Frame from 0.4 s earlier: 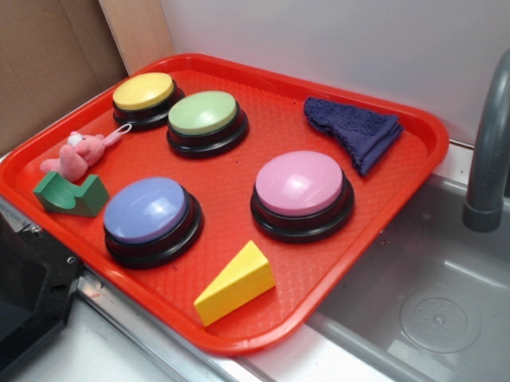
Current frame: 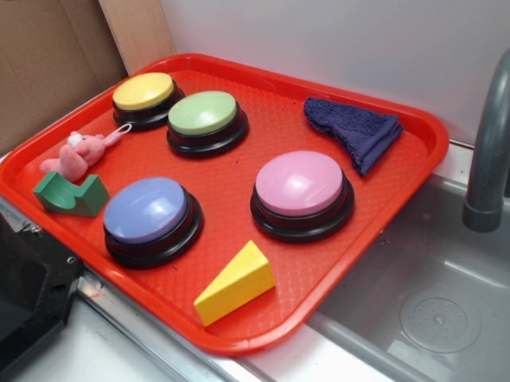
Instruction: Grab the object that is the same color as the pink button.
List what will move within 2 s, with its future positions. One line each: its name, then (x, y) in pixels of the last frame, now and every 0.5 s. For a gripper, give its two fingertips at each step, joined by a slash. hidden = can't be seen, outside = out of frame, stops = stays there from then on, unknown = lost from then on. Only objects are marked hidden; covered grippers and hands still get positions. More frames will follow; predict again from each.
robot's right gripper: outside (36, 62)/(89, 67) (67, 126)/(120, 139) (62, 148)/(113, 163) (72, 152)/(106, 161)

